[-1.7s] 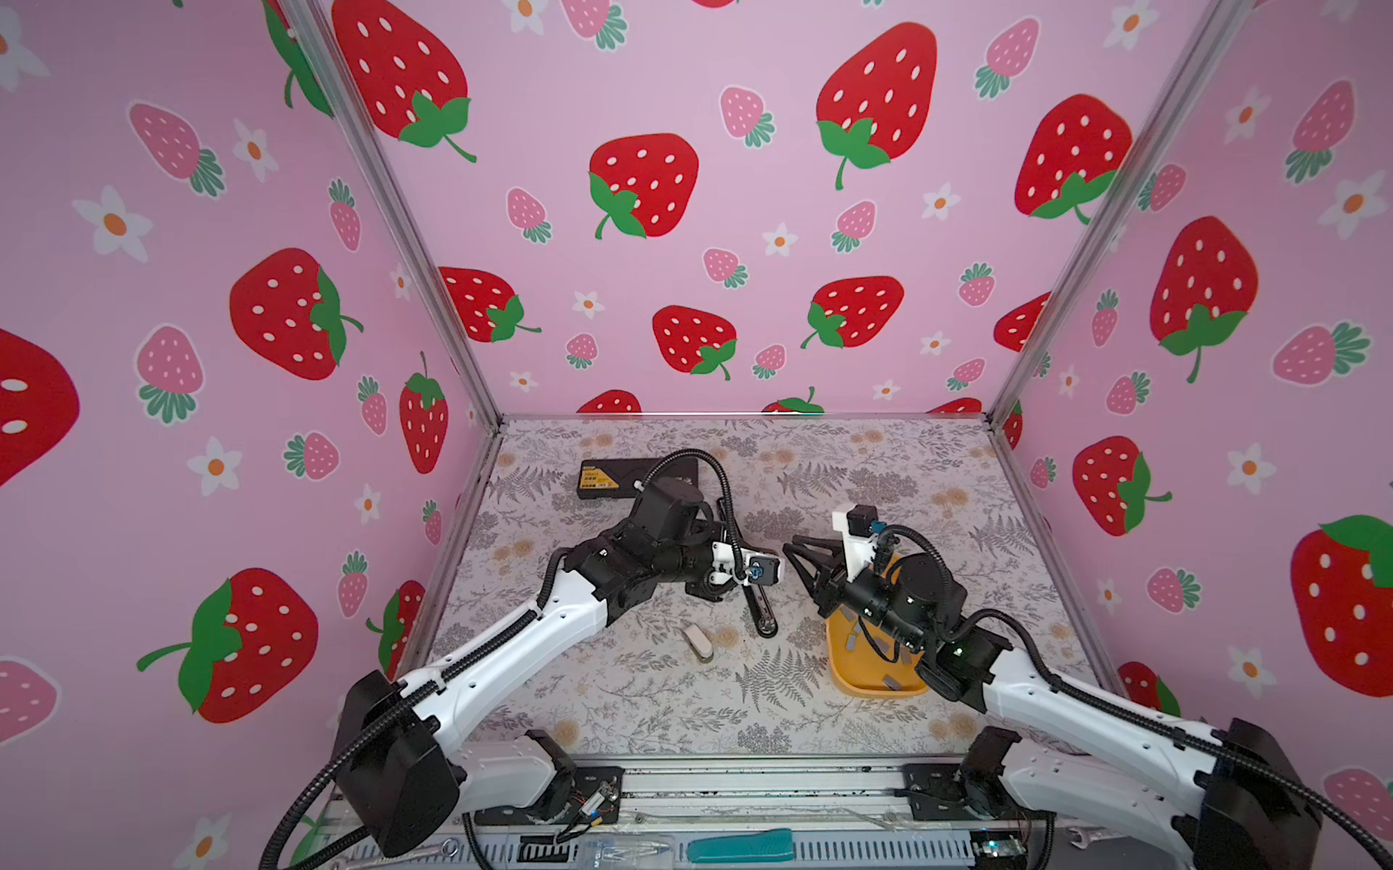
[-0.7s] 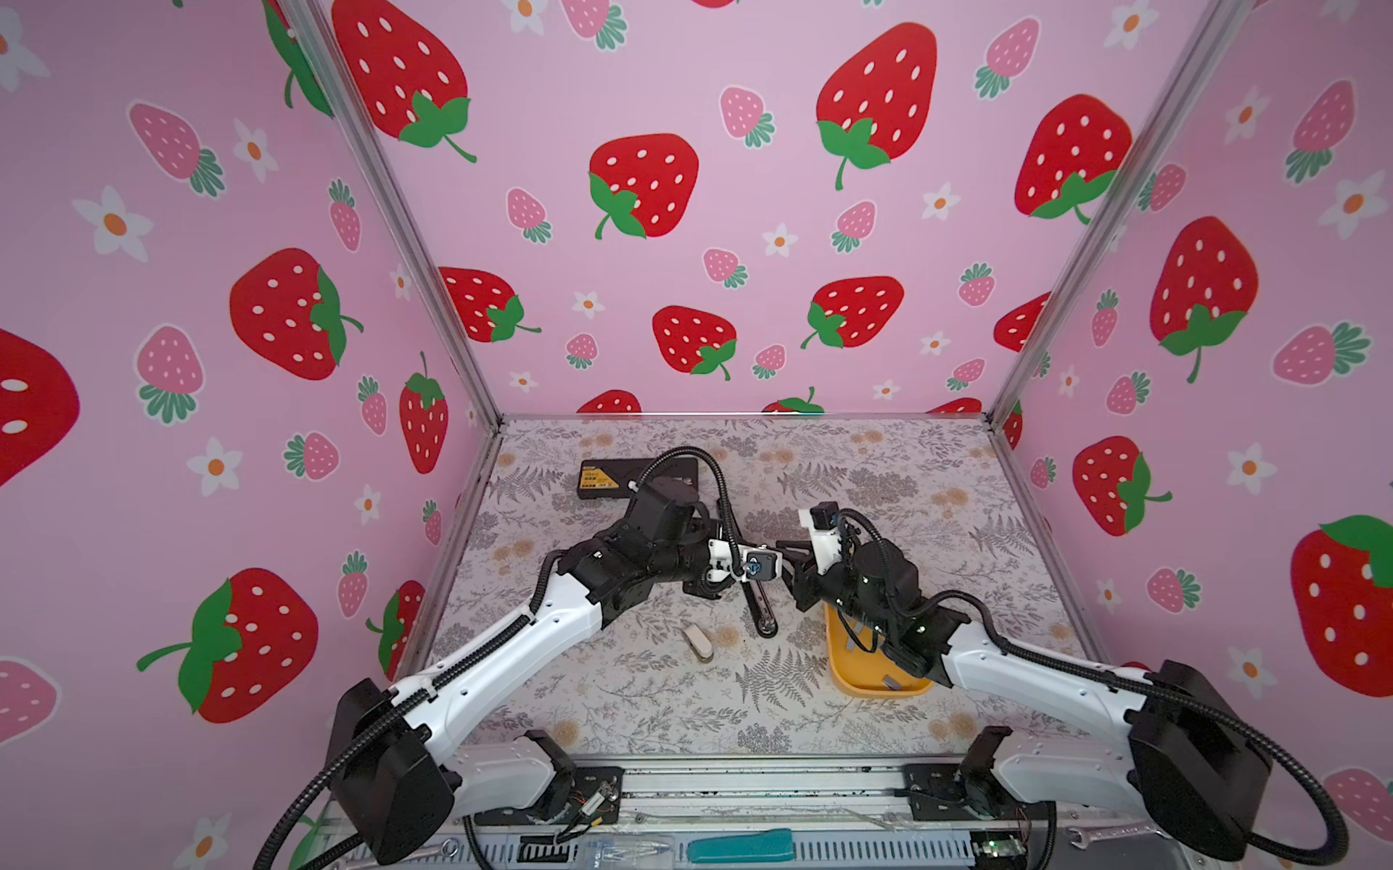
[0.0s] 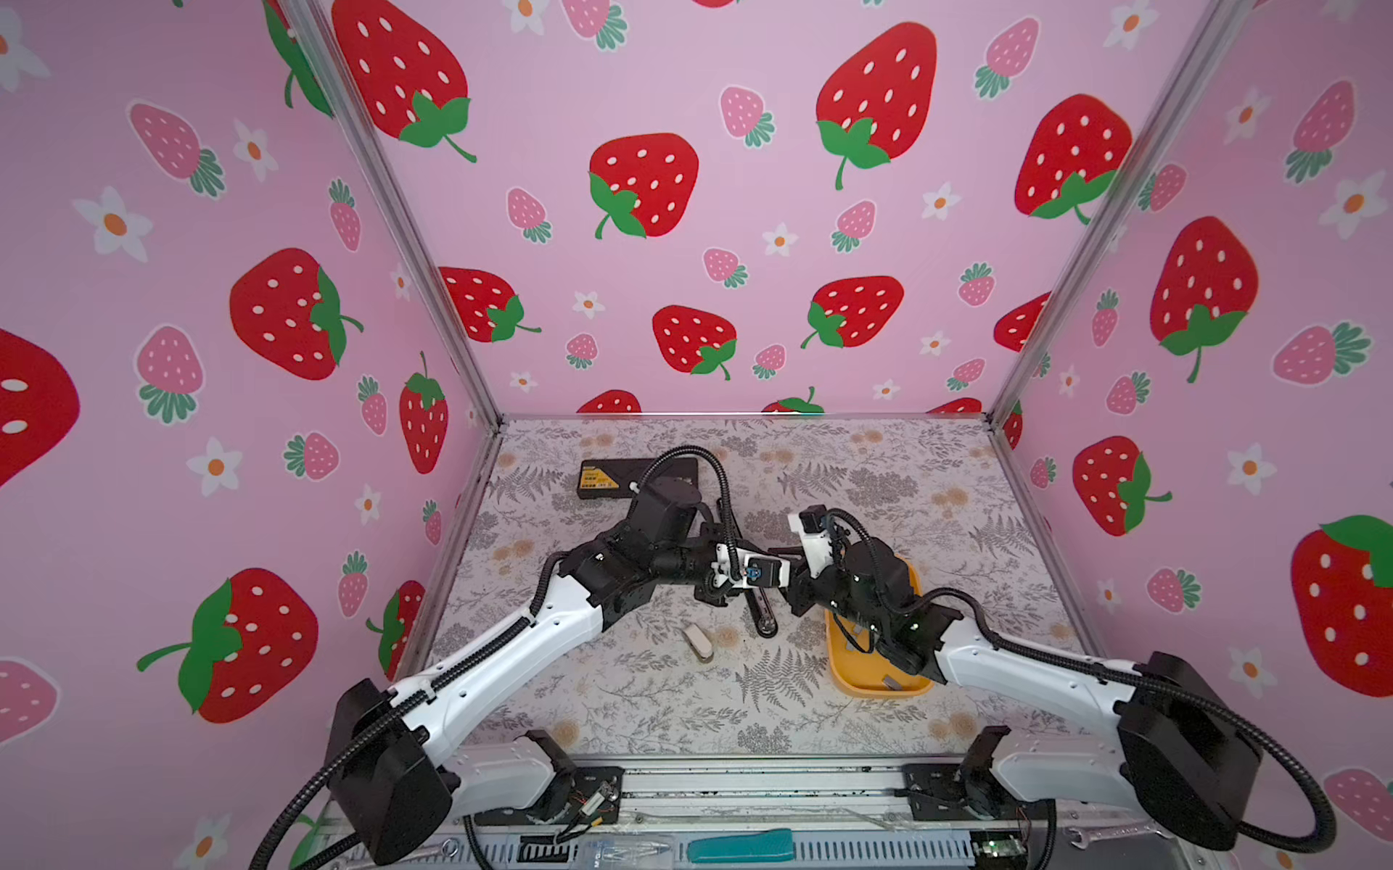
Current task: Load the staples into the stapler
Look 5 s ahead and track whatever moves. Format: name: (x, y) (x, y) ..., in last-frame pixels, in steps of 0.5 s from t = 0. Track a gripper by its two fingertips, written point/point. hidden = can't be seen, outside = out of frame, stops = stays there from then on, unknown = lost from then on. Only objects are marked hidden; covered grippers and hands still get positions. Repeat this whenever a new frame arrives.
beige mini stapler: (766, 561) (758, 550) (753, 548) (757, 569) (760, 587) (761, 581) (751, 553) (735, 562) (720, 583) hidden hidden
robot's left gripper: (778, 557)/(777, 571) (764, 542)/(764, 557) (757, 538)/(756, 552) (769, 564)/(766, 579) (777, 589)/(772, 604) (779, 574)/(770, 608) (730, 506)/(734, 555) (677, 457)/(697, 499) stops
robot's right gripper: (758, 560)/(767, 553) (764, 553)/(779, 543) (768, 584)/(793, 551) (743, 603)/(769, 557) (742, 600)/(758, 571) (743, 598)/(751, 582) (744, 555)/(756, 544) (716, 575)/(728, 568) (707, 595)/(718, 587) stops

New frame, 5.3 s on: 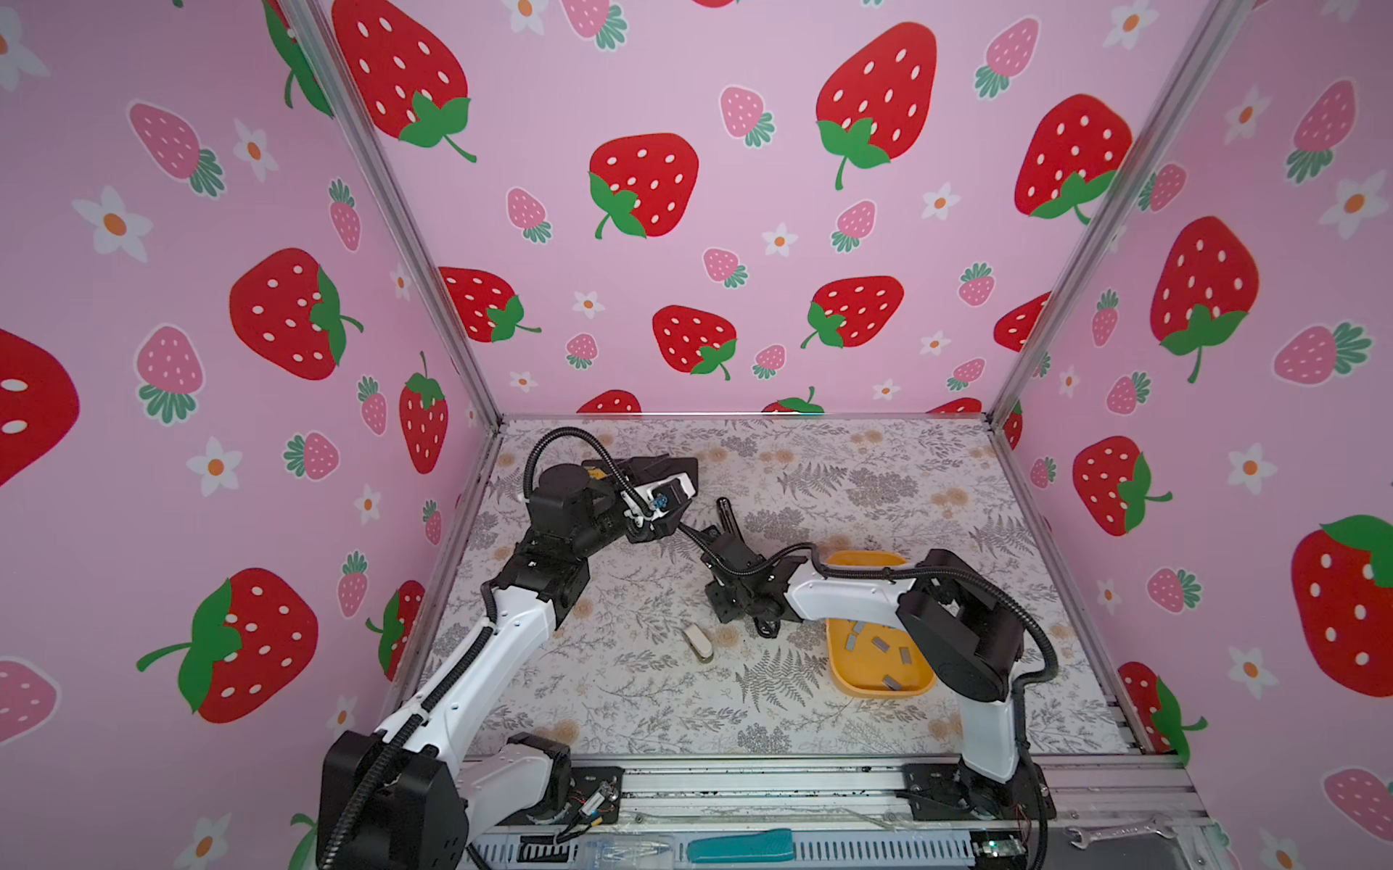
pale pink mini stapler: (699, 642) (699, 642) (699, 642) hidden hidden hidden hidden hidden hidden hidden (736, 570)
robot's left gripper: (669, 456)/(690, 499) (681, 461)/(698, 507) (718, 530)/(715, 579) (722, 621)/(704, 653) (717, 632)/(696, 661) (718, 629)/(702, 651) (717, 633)/(705, 650) (716, 634)/(708, 645) (715, 634)/(705, 647) (723, 621)/(716, 632) (735, 560)/(733, 573)
robot's right gripper: (714, 593)/(731, 582) (734, 576)/(754, 565) (790, 533)/(813, 529) (794, 530)/(816, 526) (791, 531)/(814, 527) (790, 532)/(812, 529) (788, 534)/(810, 530) (787, 534)/(811, 530) (786, 534)/(810, 530) (786, 538)/(810, 533) (777, 539)/(799, 533)

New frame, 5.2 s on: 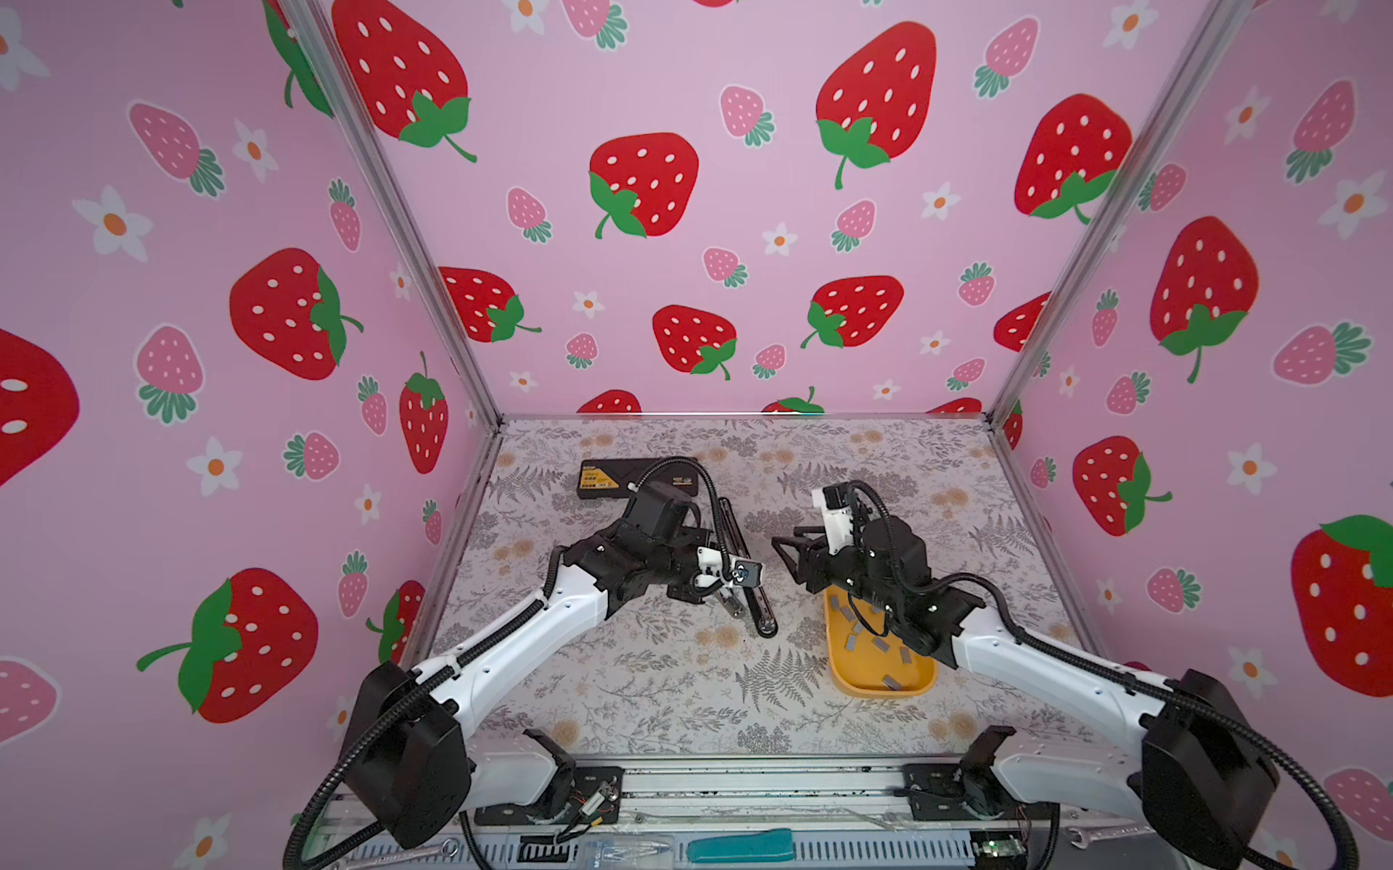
robot's right gripper: (771, 542)/(791, 533) (749, 562)/(768, 547) (751, 561)/(769, 548) (757, 561)/(773, 552) (760, 560)/(776, 551) (762, 552)/(778, 543) (782, 541)/(795, 535) (759, 561)/(766, 554) stops

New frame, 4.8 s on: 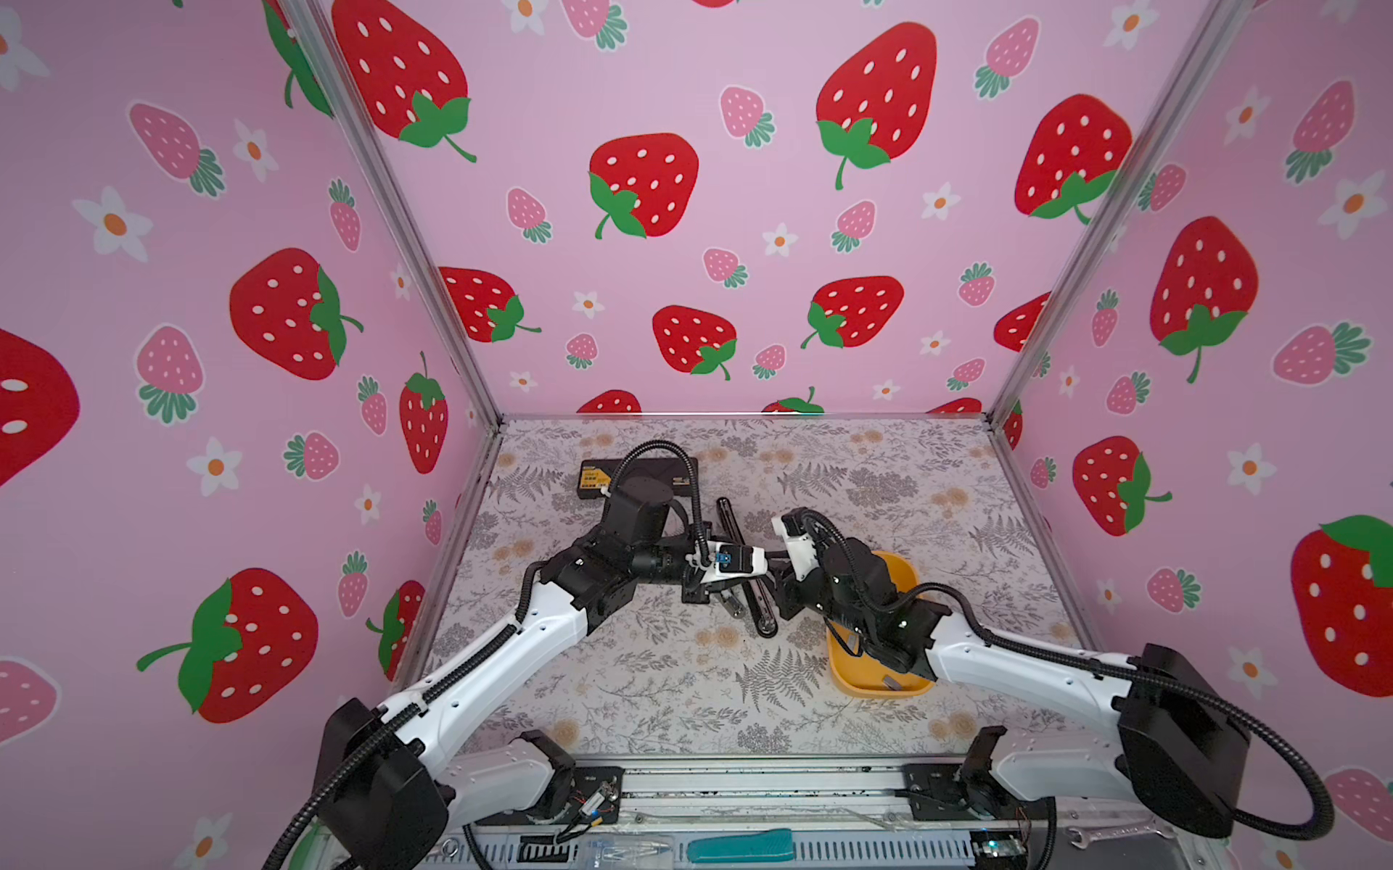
pale pink mini stapler: (757, 559) (744, 550) (742, 561) (749, 579) (751, 581) (753, 574) (760, 552) (707, 606) hidden hidden hidden
robot's left gripper: (764, 557)/(764, 573) (753, 544)/(753, 560) (751, 553)/(751, 568) (760, 576)/(757, 592) (762, 579)/(759, 594) (758, 527)/(757, 592) (633, 484)/(691, 506) (568, 610)/(623, 605) (578, 589)/(633, 584) stops
robot's right gripper: (749, 565)/(759, 559) (762, 556)/(781, 544) (751, 592)/(778, 554) (737, 597)/(763, 554) (736, 594)/(747, 573) (743, 583)/(753, 570) (741, 558)/(753, 549) (694, 608)/(706, 598) (688, 621)/(700, 612) (690, 622)/(708, 610) (691, 618)/(723, 595)

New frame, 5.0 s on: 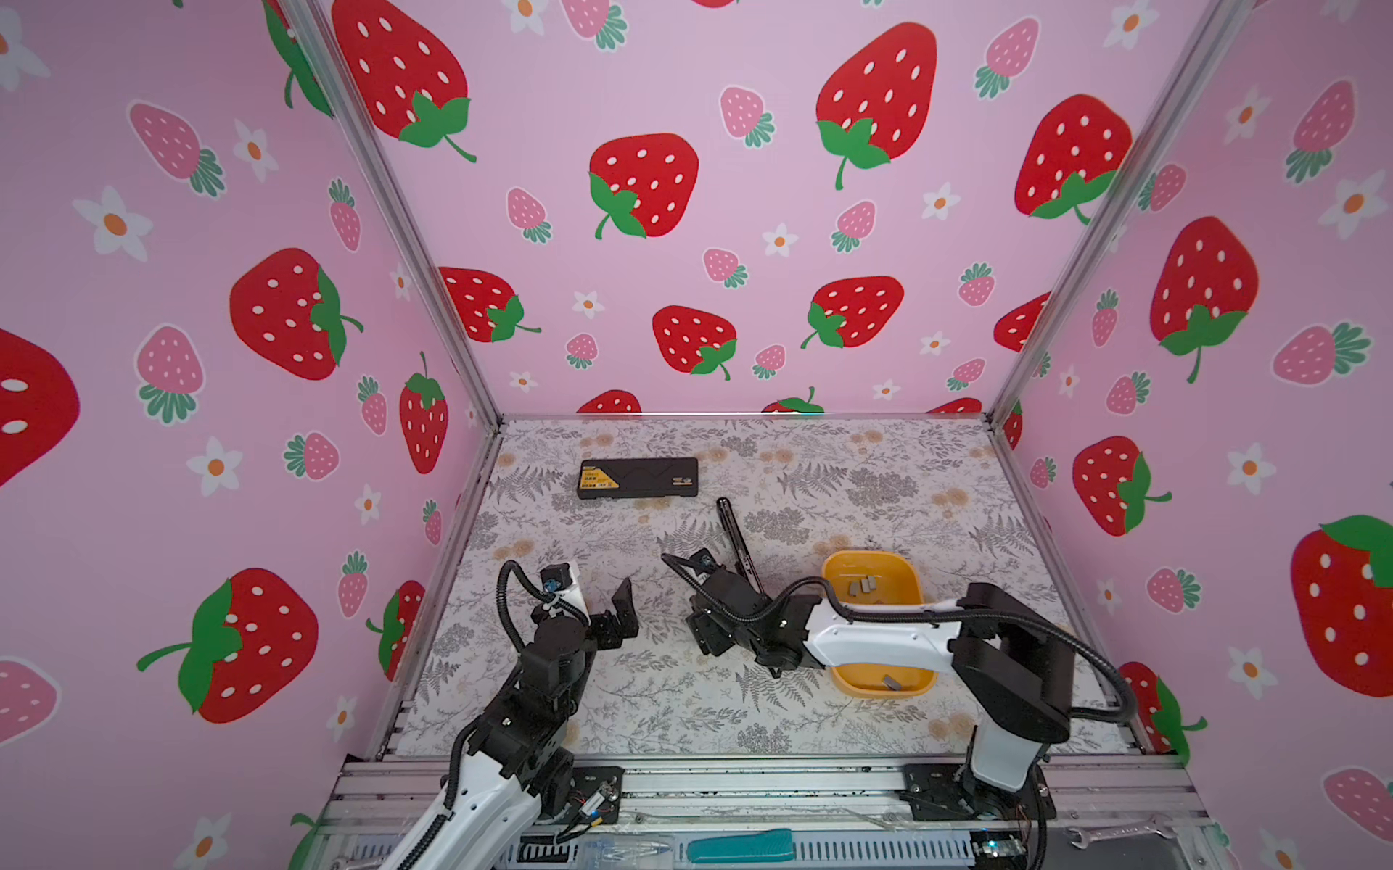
robot's left gripper: (573, 585)/(628, 580) (578, 570)/(631, 560) (593, 539)/(645, 536) (593, 536)/(644, 532) (593, 535)/(644, 531) (593, 534)/(644, 530) (594, 534)/(645, 530) (594, 534)/(645, 530) (595, 534)/(646, 530) (597, 538)/(648, 536) (608, 543)/(658, 546)
robot's right gripper: (691, 618)/(723, 596) (812, 532)/(842, 527) (853, 563)/(869, 562) (847, 571)/(858, 571) (846, 578)/(860, 577) (847, 585)/(860, 584) (845, 586)/(858, 585) (846, 583)/(853, 582) (847, 582)/(852, 582) (856, 568)/(861, 568) (826, 564)/(831, 563)

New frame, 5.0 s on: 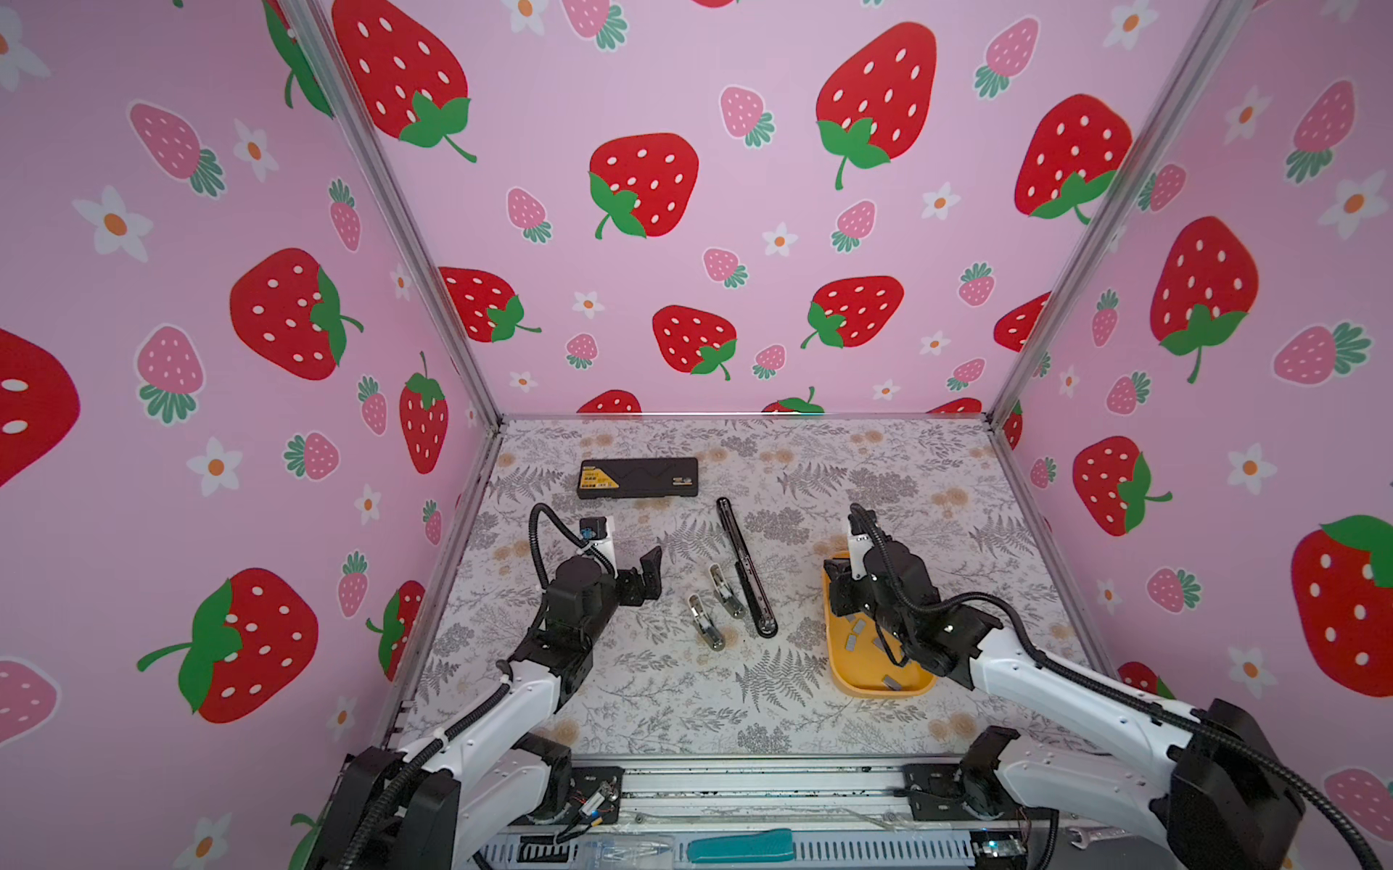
robot's left gripper: (608, 543)/(658, 546) (630, 548)/(676, 558) (655, 553)/(695, 571) stops
robot's right gripper: (826, 564)/(831, 563) (767, 571)/(772, 569) (755, 579)/(760, 577) stops

